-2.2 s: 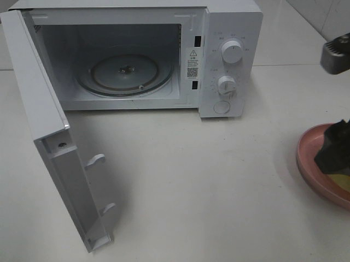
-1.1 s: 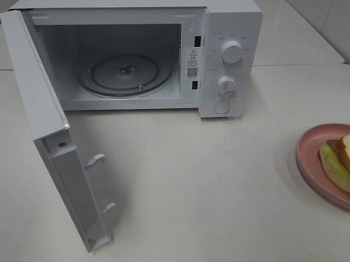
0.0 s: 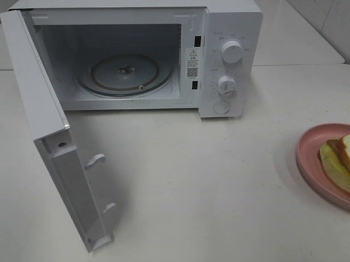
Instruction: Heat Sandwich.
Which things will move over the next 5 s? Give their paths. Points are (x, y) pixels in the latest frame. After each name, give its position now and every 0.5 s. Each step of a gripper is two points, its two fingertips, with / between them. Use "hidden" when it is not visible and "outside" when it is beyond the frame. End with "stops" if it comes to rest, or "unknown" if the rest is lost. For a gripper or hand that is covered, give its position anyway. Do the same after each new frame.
white microwave door: (54, 123) (54, 123) (54, 123) (54, 123) (54, 123) (54, 123) (54, 123) (54, 123) (63, 119) (104, 93) (113, 69)
left gripper: outside outside outside outside outside outside outside outside (20, 77)/(22, 110) (67, 70)/(70, 104) (111, 63)/(118, 95)

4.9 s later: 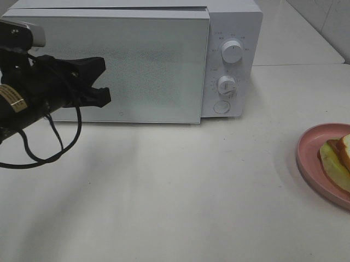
left gripper: (103, 64)/(109, 96) (142, 61)/(154, 91) (167, 50)/(186, 75) (193, 46)/(213, 70) (202, 47)/(223, 72) (203, 47)/(224, 72) (197, 48)/(219, 71) (184, 52)/(207, 74) (186, 73)/(198, 92) (182, 121)/(186, 142) outside

